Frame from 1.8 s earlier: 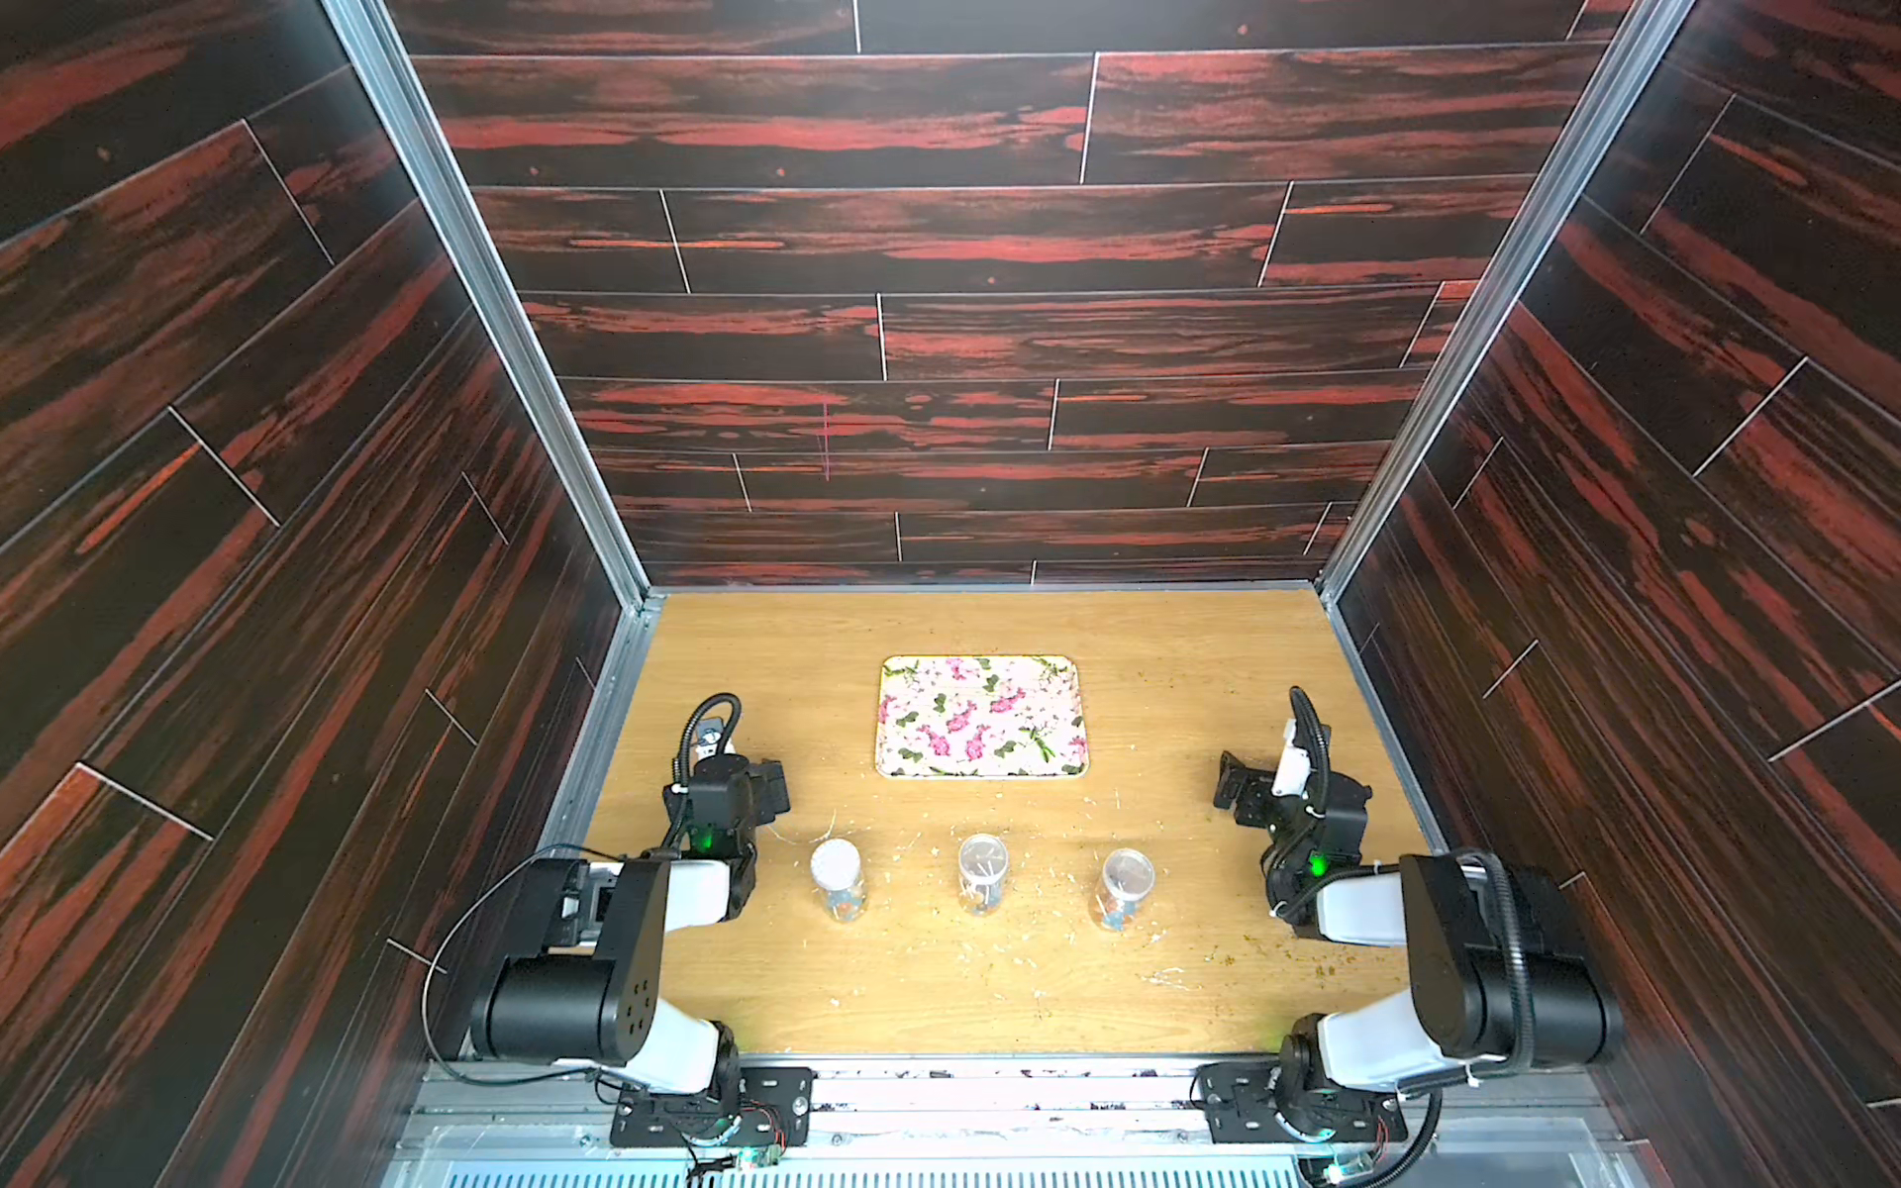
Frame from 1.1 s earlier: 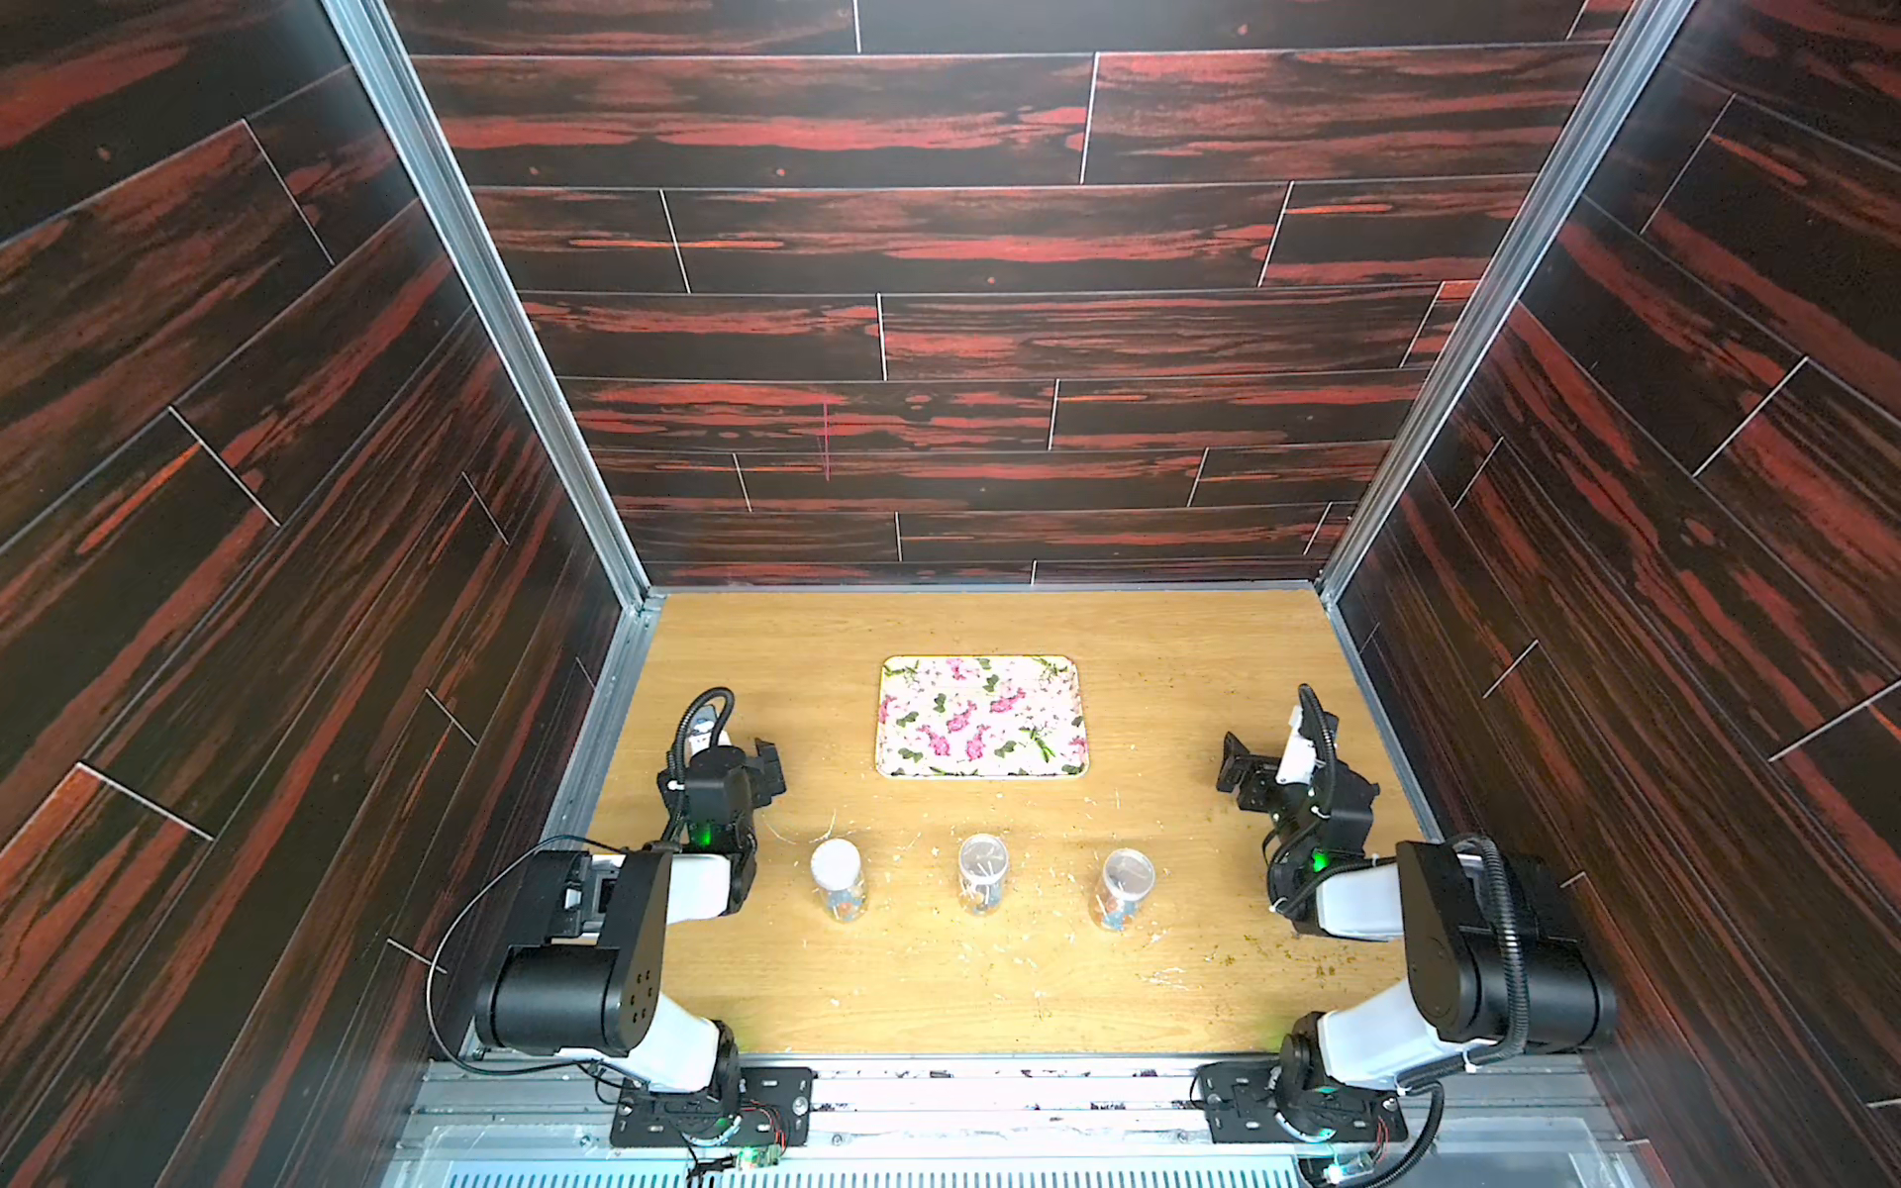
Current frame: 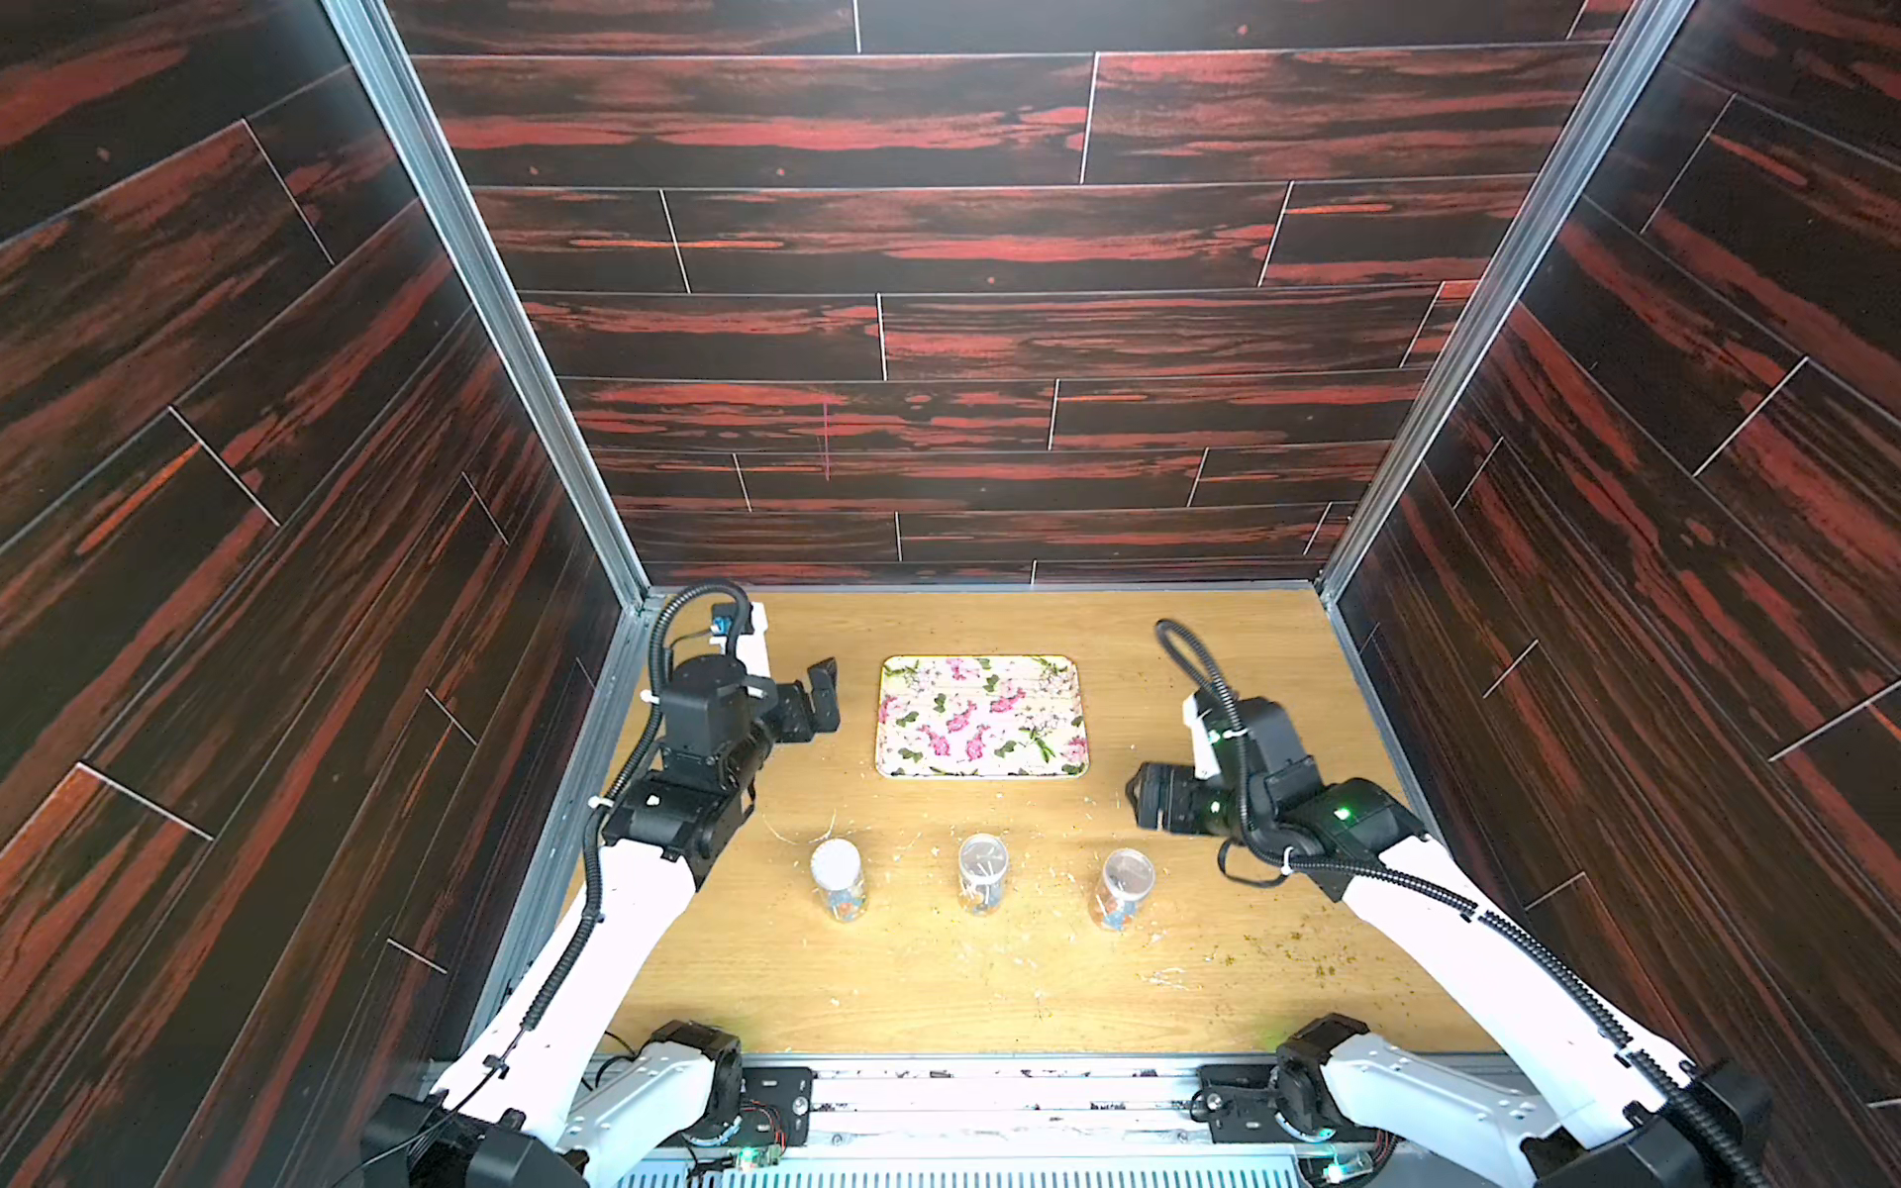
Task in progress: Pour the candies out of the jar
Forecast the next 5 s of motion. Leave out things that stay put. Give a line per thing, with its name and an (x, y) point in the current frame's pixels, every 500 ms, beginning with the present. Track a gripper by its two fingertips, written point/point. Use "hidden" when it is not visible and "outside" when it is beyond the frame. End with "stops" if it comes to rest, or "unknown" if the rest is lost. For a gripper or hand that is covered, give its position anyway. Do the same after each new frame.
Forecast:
clear jar with colorful candies: (1120, 891) (1120, 891) (1120, 891) (1120, 891) (1119, 886) (1115, 875) (1101, 808) (1075, 764) (1053, 768) stops
clear round jar lid: (1126, 873) (1126, 873) (1126, 873) (1126, 873) (1125, 868) (1123, 855) (1125, 792) (1110, 749) (1090, 751) stops
robot's left gripper: (753, 669)/(832, 666) (865, 697)/(933, 718) (887, 730)/(950, 760) (892, 741)/(954, 768) (893, 750)/(954, 775) (899, 756)/(959, 782) (975, 738)/(1014, 788) (1032, 680)/(1049, 750) (1056, 741)/(1060, 806) (1058, 762)/(1059, 809) (1061, 772)/(1061, 814)
robot's right gripper: (1128, 788)/(1197, 794) (1104, 853)/(1175, 854) (1102, 864)/(1166, 865) (1099, 873)/(1158, 873) (1101, 885)/(1155, 883) (1107, 885)/(1153, 883) (1117, 785)/(1161, 787) (1100, 742)/(1132, 738) (1078, 759)/(1103, 752) stops

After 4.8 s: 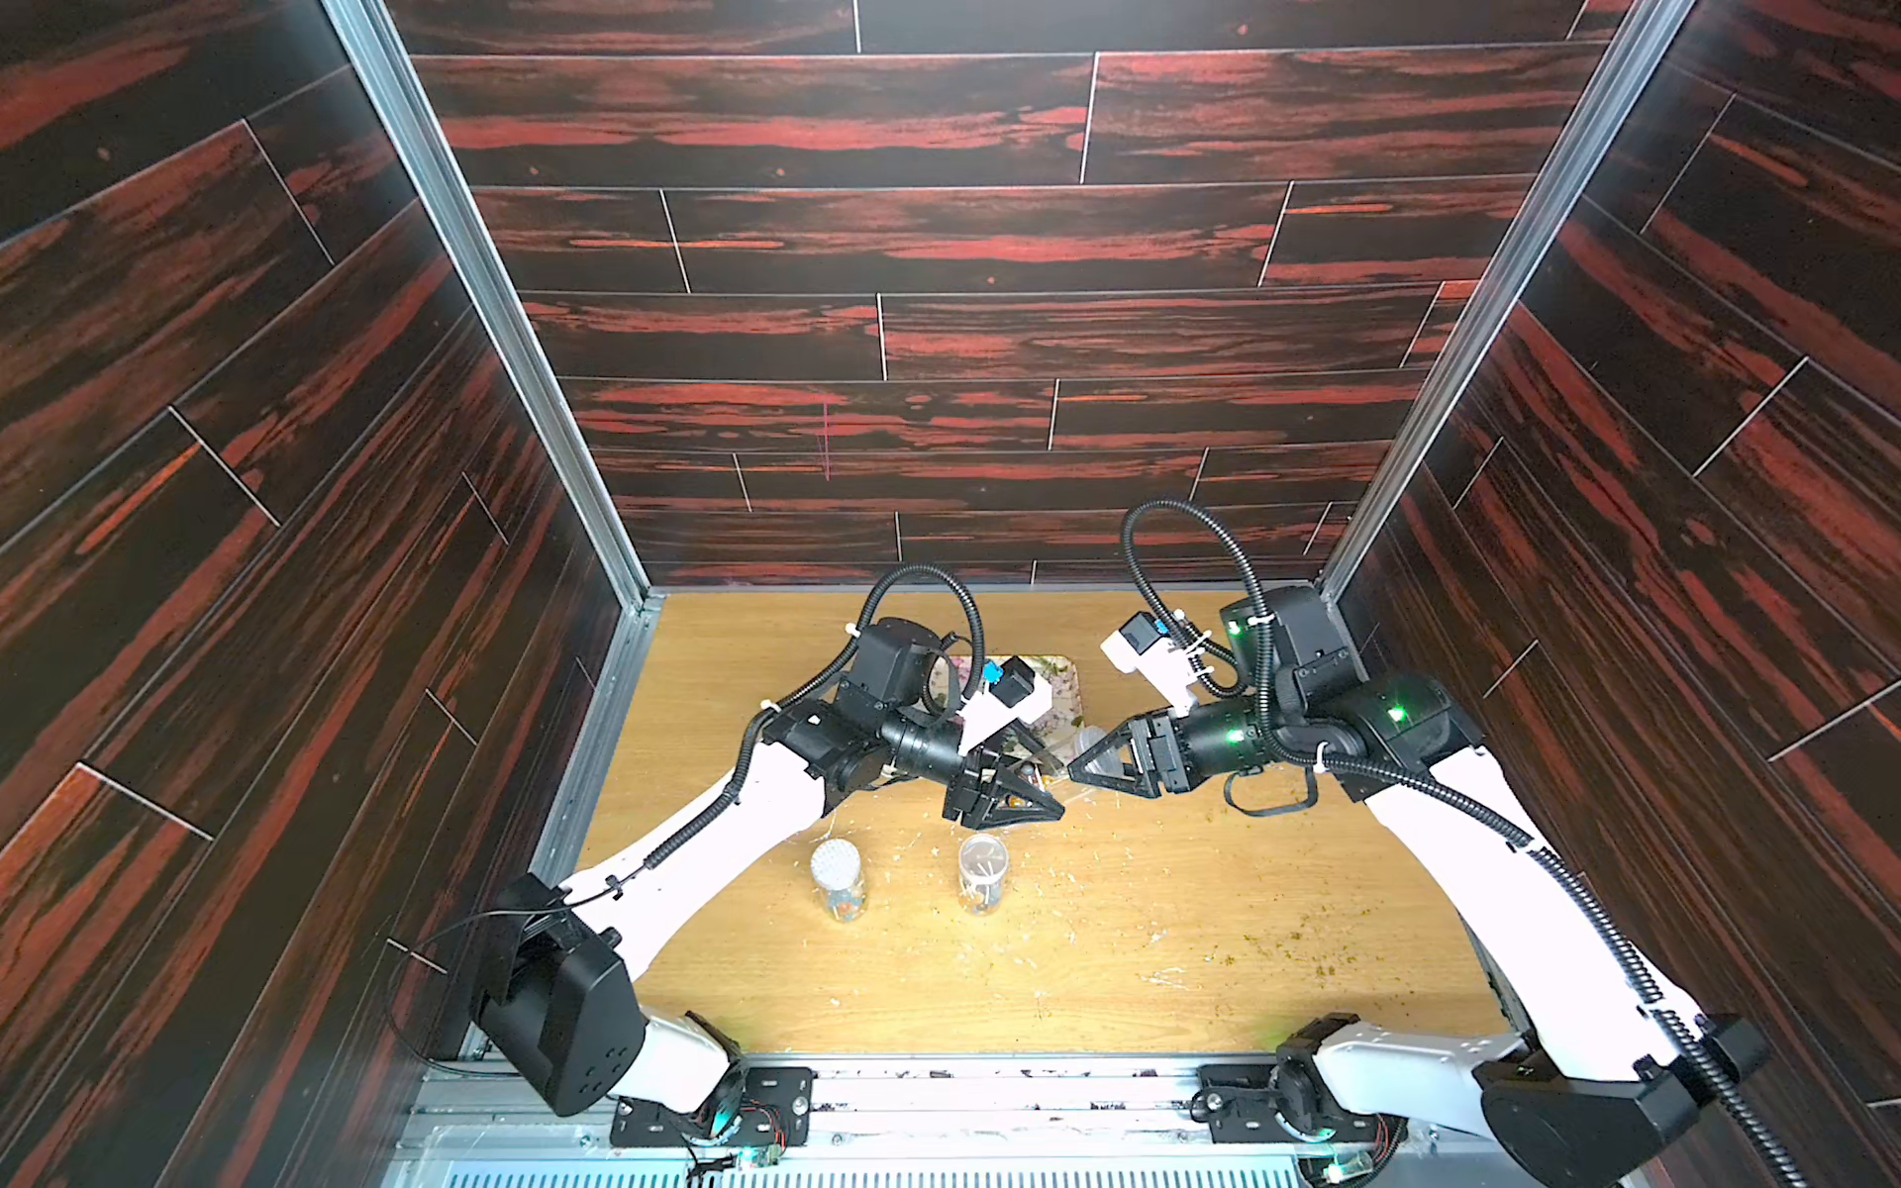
clear jar with colorful candies: (1043, 772) (1040, 769) (1033, 751) (1030, 735) stops
clear round jar lid: (1081, 754) (1078, 748) (1068, 729) (1059, 707) (1051, 695) stops
robot's left gripper: (1060, 770)/(1060, 812) (1058, 770)/(1062, 810) (1042, 755)/(1057, 791) (1025, 735)/(1047, 769) (1019, 726)/(1048, 761) (1018, 725)/(1047, 760) (1022, 736)/(1049, 771) (1029, 738)/(1051, 778) (1037, 741)/(1055, 784) (1023, 717)/(1048, 759) (1028, 717)/(1053, 759)
robot's right gripper: (1072, 771)/(1094, 763) (1068, 769)/(1091, 760) (1065, 750)/(1105, 741) (1054, 700)/(1096, 707) (1037, 685)/(1081, 693) (1036, 690)/(1071, 697) (1035, 704)/(1061, 702) (1043, 717)/(1056, 692) (1061, 735)/(1063, 690) (1056, 708)/(1081, 686) (1013, 672)/(1064, 675)

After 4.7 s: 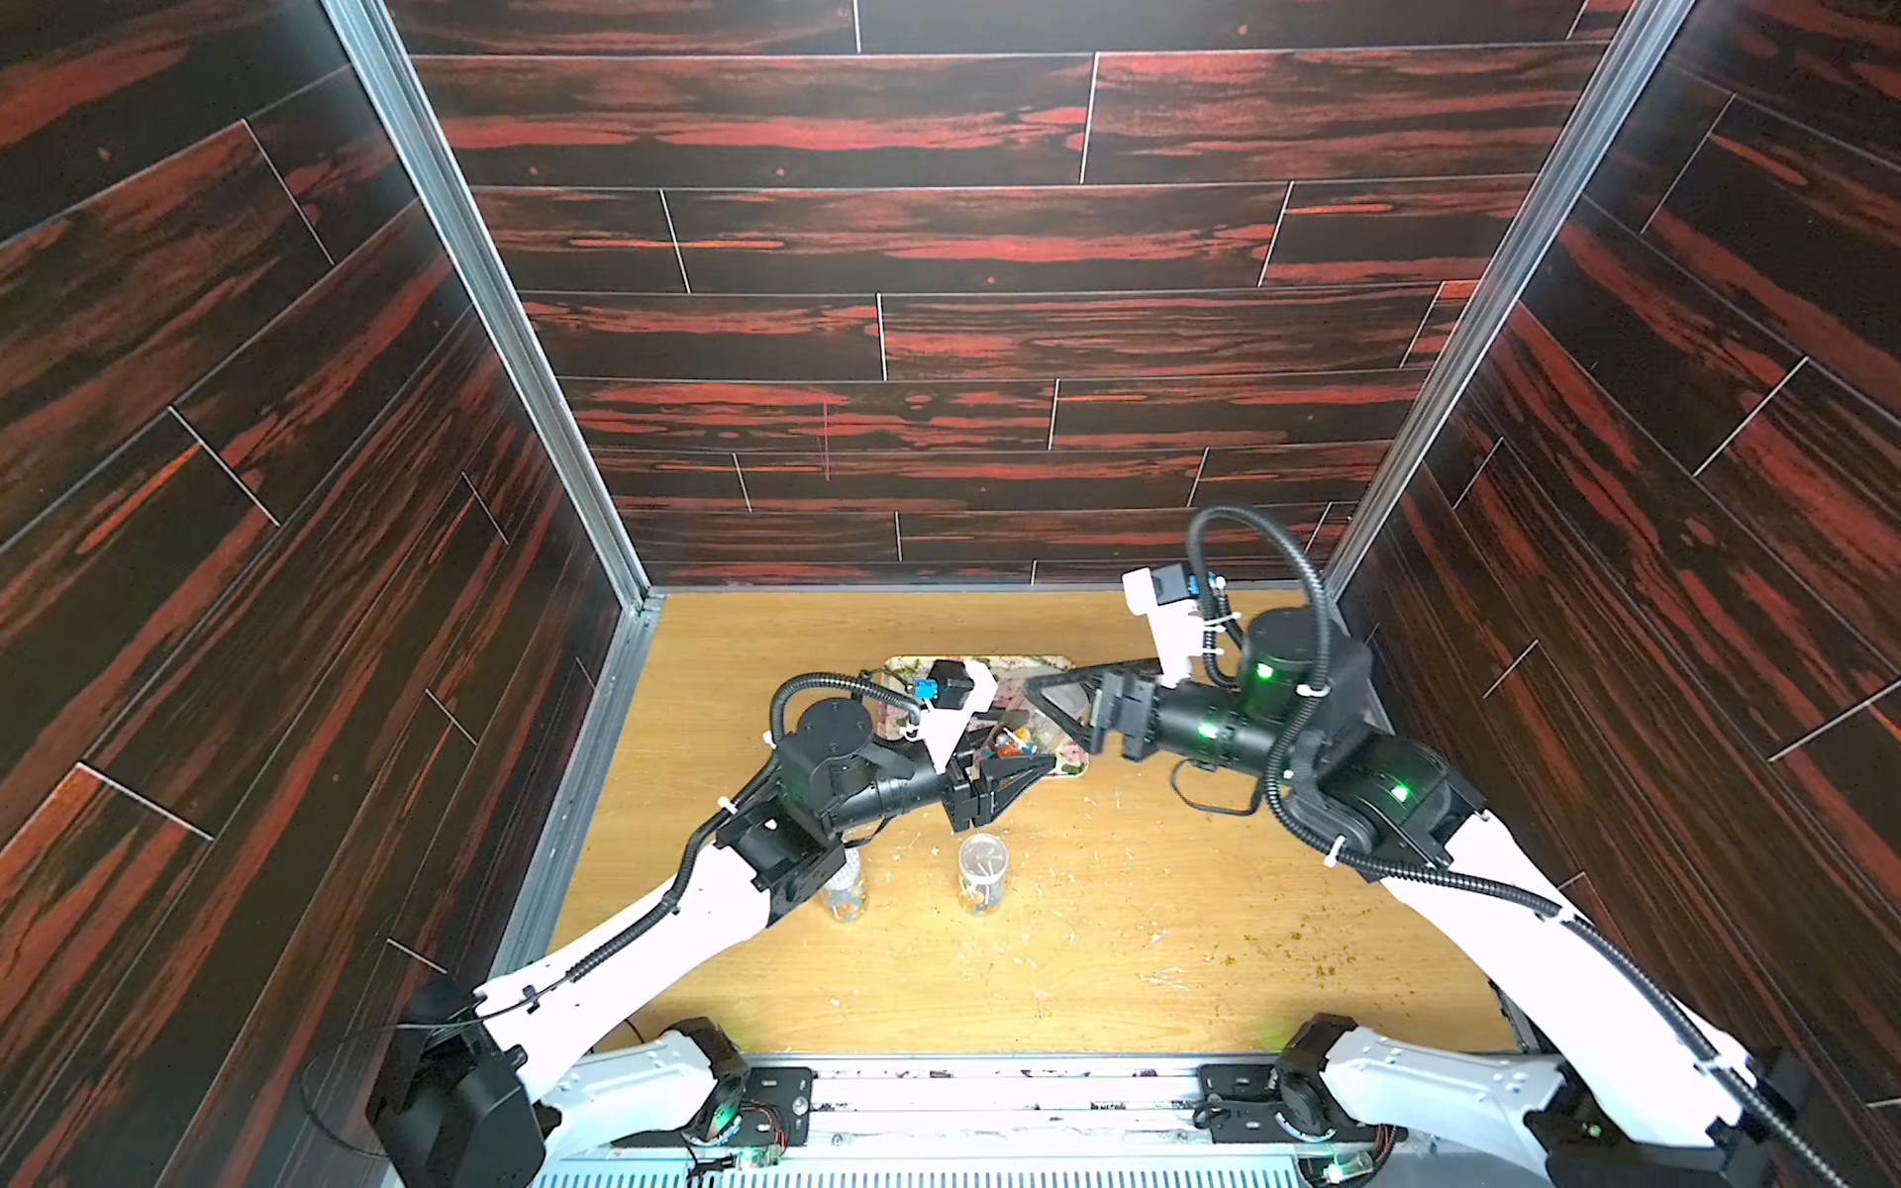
robot's right gripper: (1027, 687)/(1066, 679) (1024, 675)/(1067, 679) (1024, 682)/(1058, 675) (1033, 705)/(1050, 681) (1057, 727)/(1056, 692) (1060, 718)/(1064, 663) (1062, 682)/(1098, 661) (1020, 668)/(1076, 671) (1031, 668)/(1085, 675) (1027, 681)/(1074, 686) (1023, 689)/(1058, 688)

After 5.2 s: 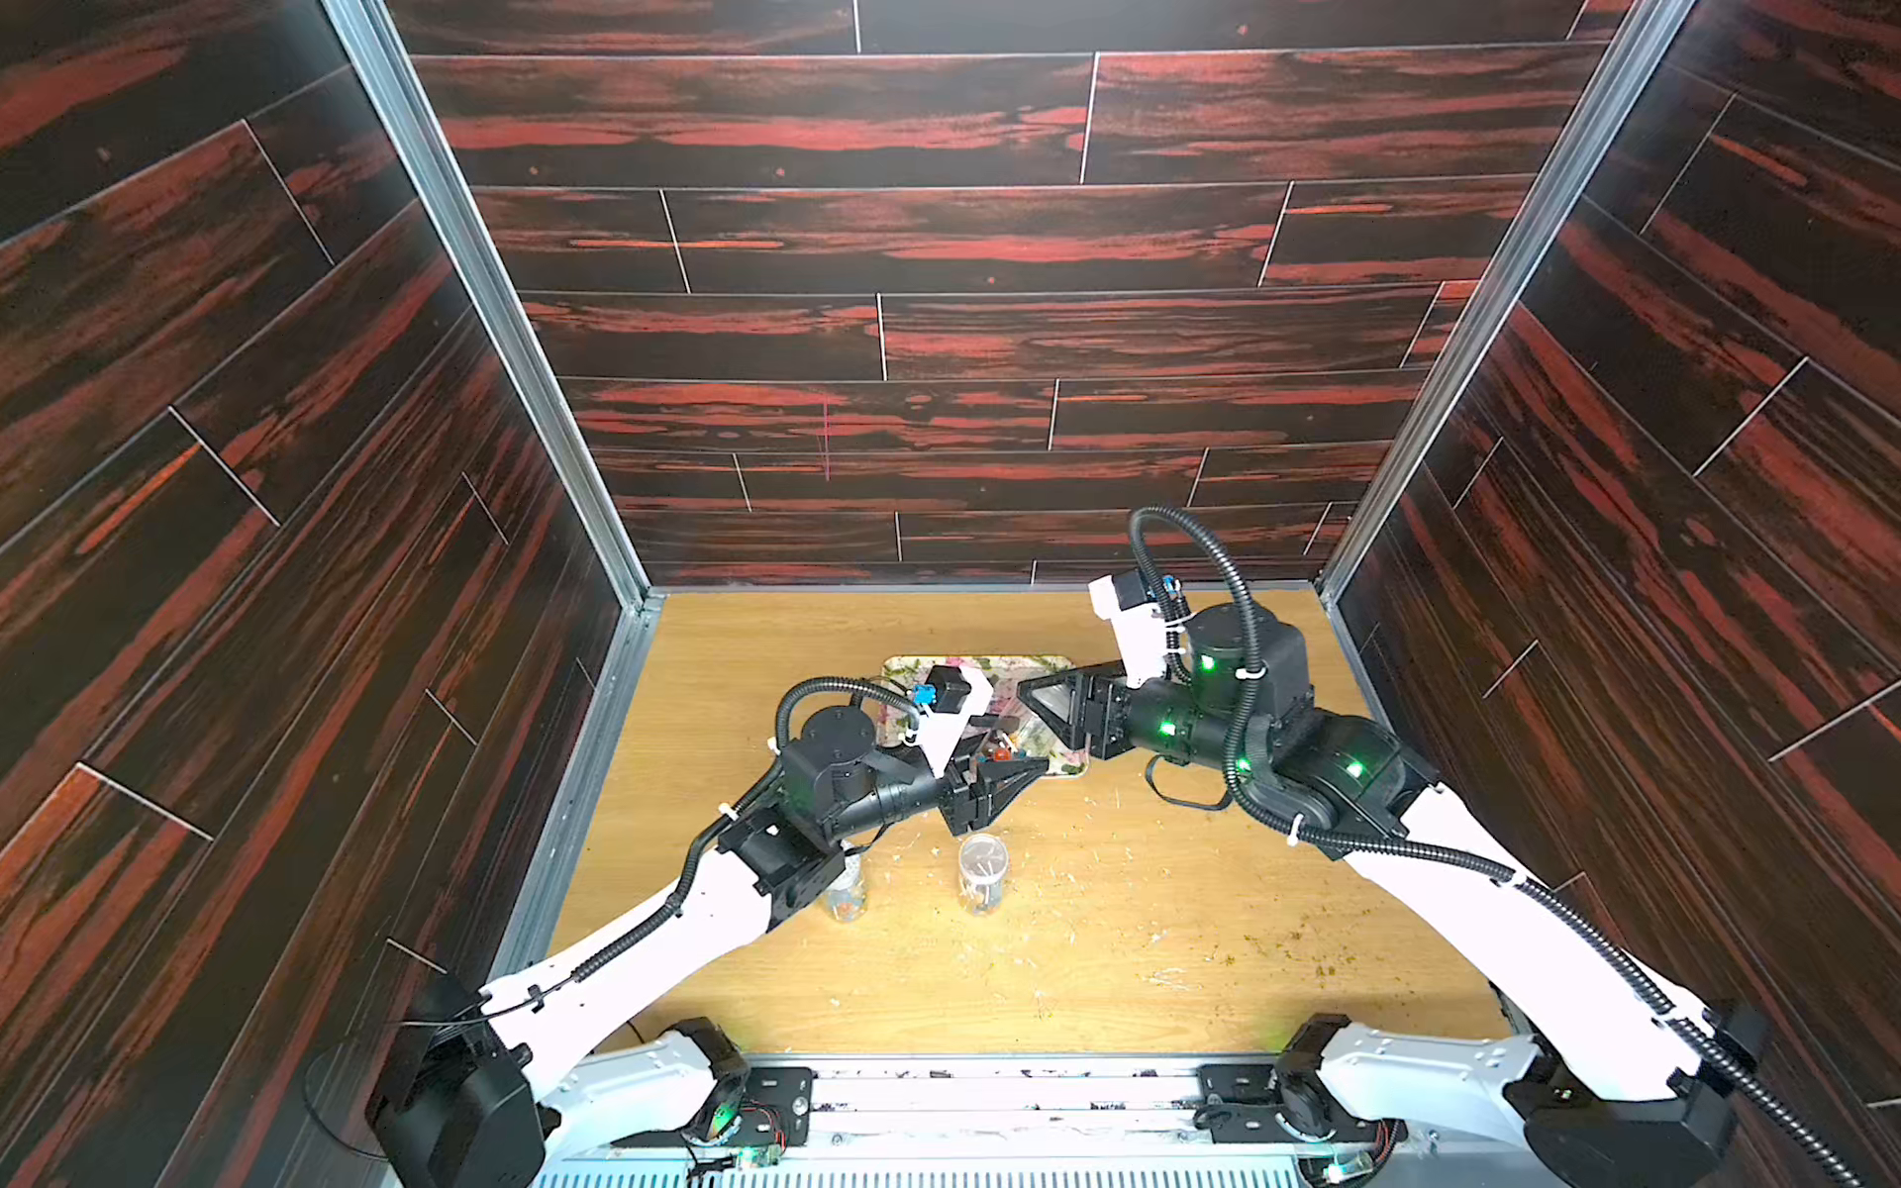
robot's right gripper: (1020, 690)/(1054, 682) (1033, 700)/(1054, 678) (1047, 722)/(1054, 688) (1055, 737)/(1059, 678) (1066, 702)/(1098, 666) (1025, 700)/(1075, 701) (1022, 683)/(1071, 689) (1025, 688)/(1059, 689) (1025, 689)/(1054, 678) (1042, 707)/(1054, 680) (1049, 712)/(1050, 674)

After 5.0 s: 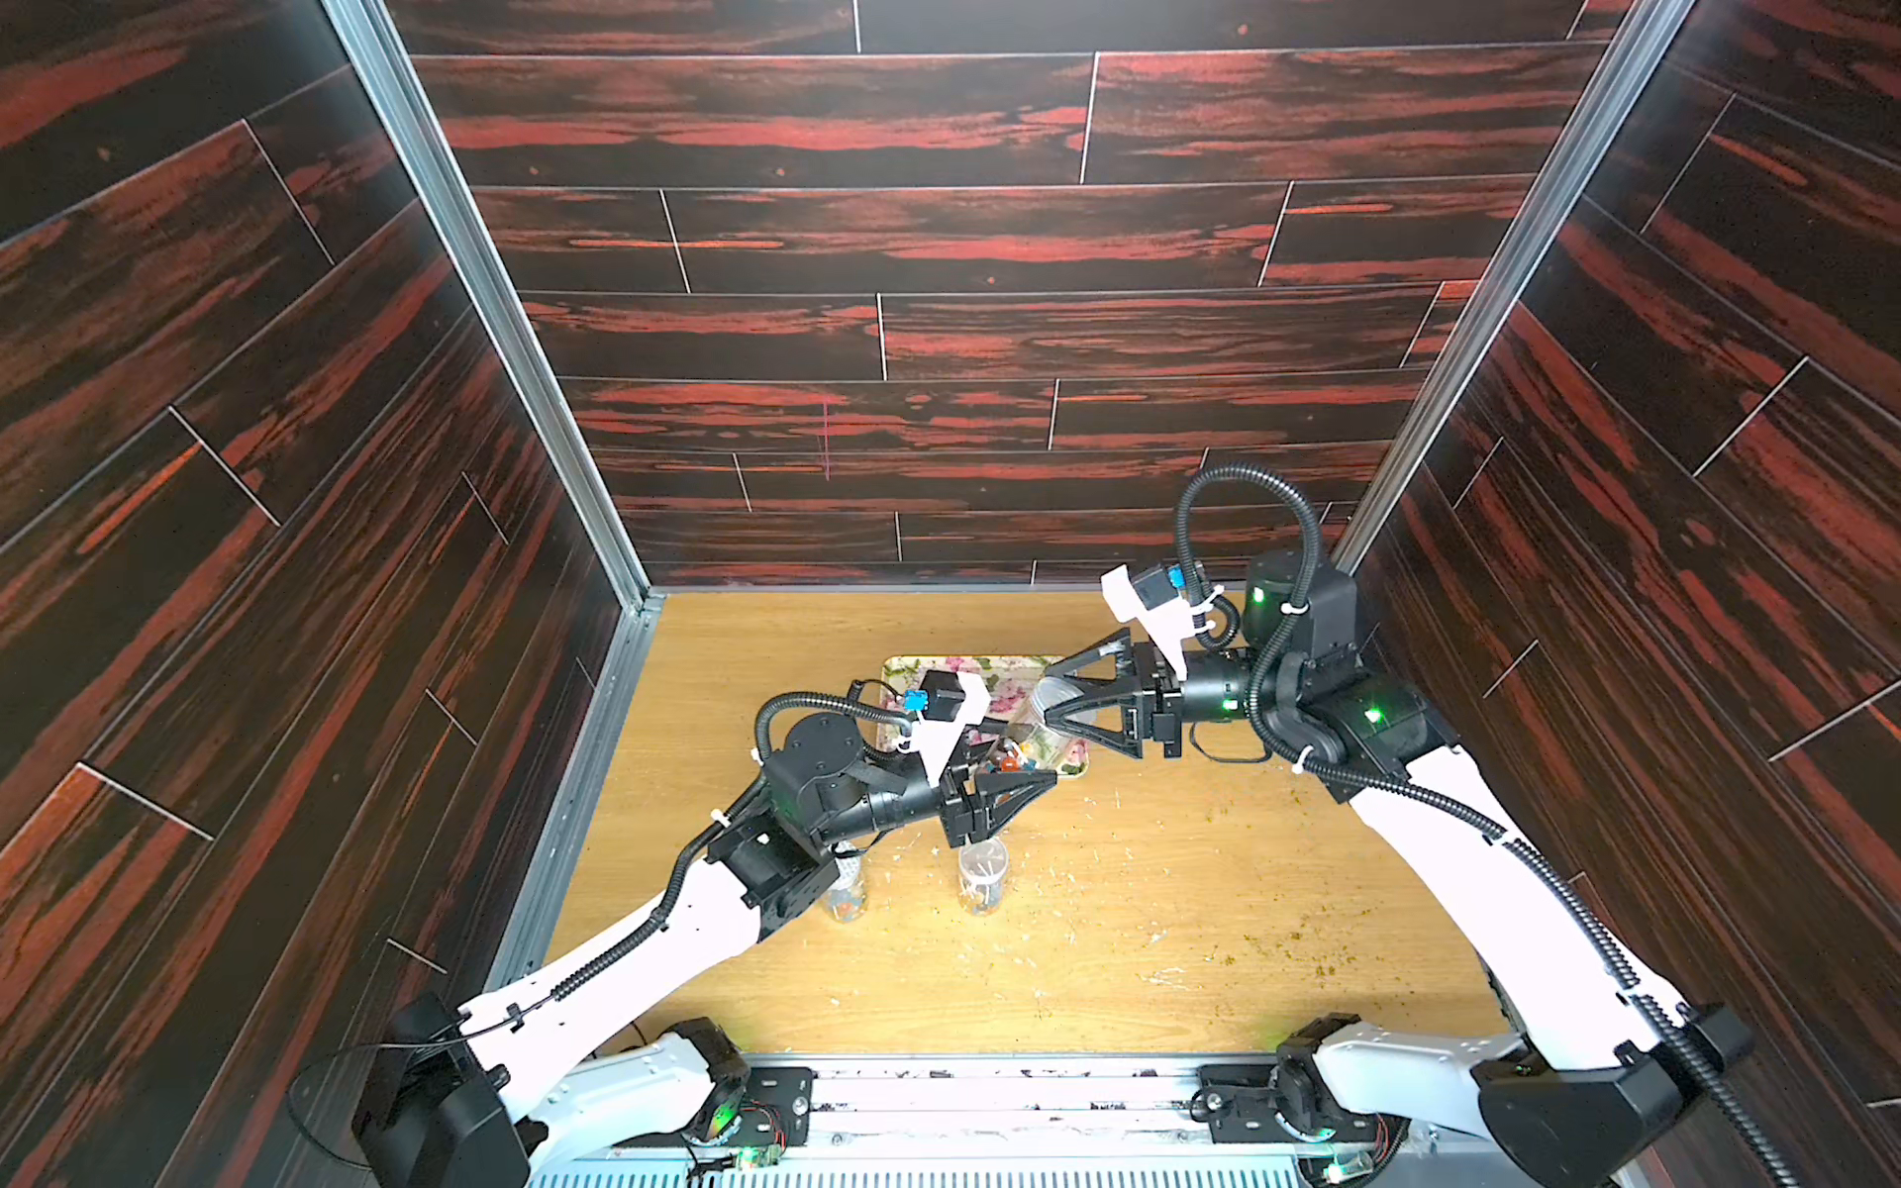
clear round jar lid: (1054, 698) (1046, 689) (1044, 690) (1043, 691) (1043, 693) (1042, 696) (1040, 697) (1048, 679) (1073, 655) (1103, 728) (1112, 801)
robot's right gripper: (1049, 712)/(1050, 676) (1061, 712)/(1070, 649) (1083, 656)/(1127, 648) (1040, 682)/(1093, 690) (1025, 686)/(1077, 693) (1026, 693)/(1064, 697) (1019, 696)/(1053, 688) (1033, 691)/(1055, 669) (1061, 666)/(1083, 647) (1091, 730)/(1121, 720) (1107, 819)/(1138, 818)

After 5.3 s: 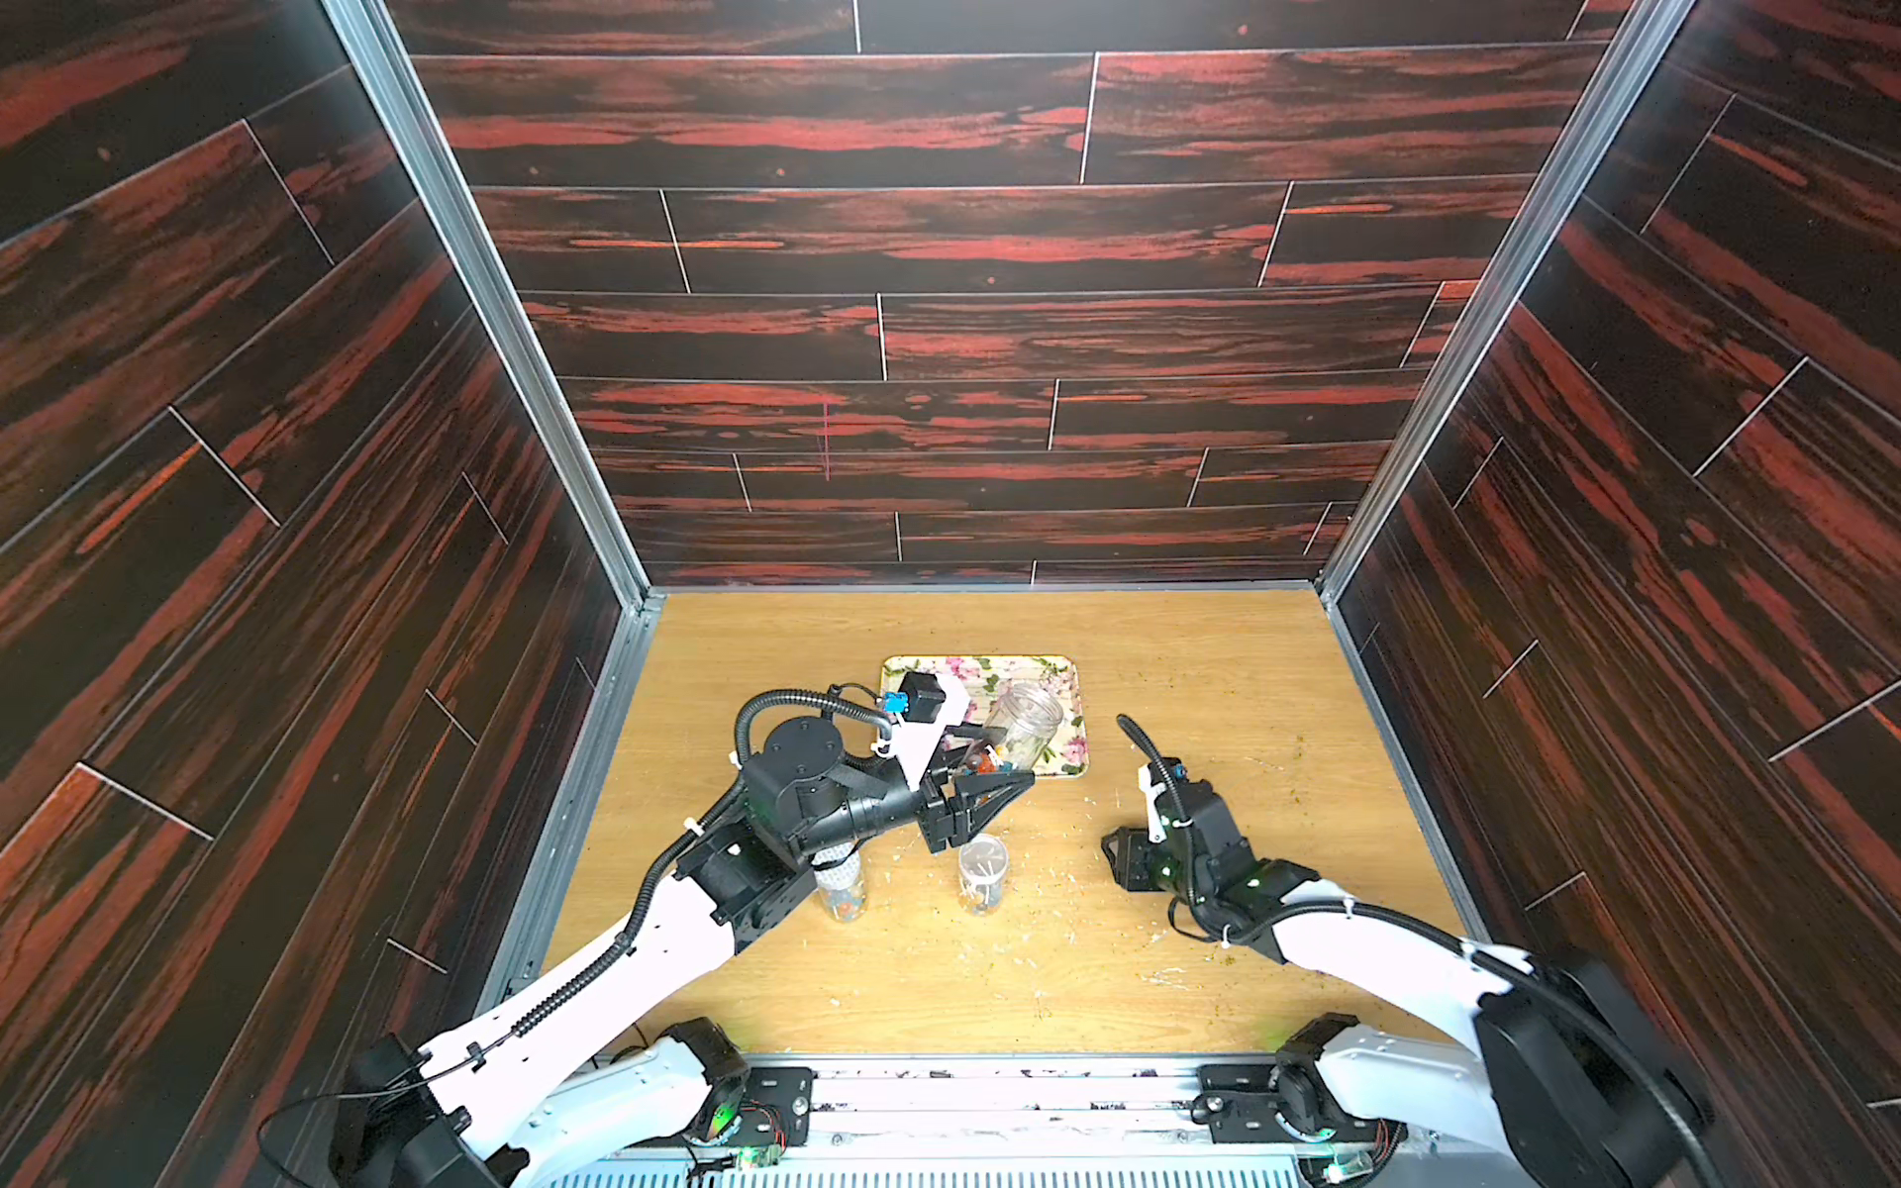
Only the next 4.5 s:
clear jar with colorful candies: (1010, 734) (1010, 734) (1014, 736) (1000, 725) (981, 713) (980, 713) (985, 713) (982, 715) (972, 720) (963, 714)
robot's left gripper: (1006, 735)/(1031, 776) (1005, 734)/(1030, 775) (1006, 736)/(1032, 775) (998, 736)/(1025, 771) (970, 708)/(998, 737) (972, 713)/(1000, 739) (971, 711)/(998, 732) (966, 725)/(991, 743) stops
robot's right gripper: (1104, 843)/(1136, 843) (1097, 842)/(1141, 845) (1092, 820)/(1151, 827) (1101, 762)/(1162, 771) (1129, 753)/(1192, 765) (1146, 760)/(1209, 772) (1154, 769)/(1220, 780) (1159, 775)/(1226, 786) stops

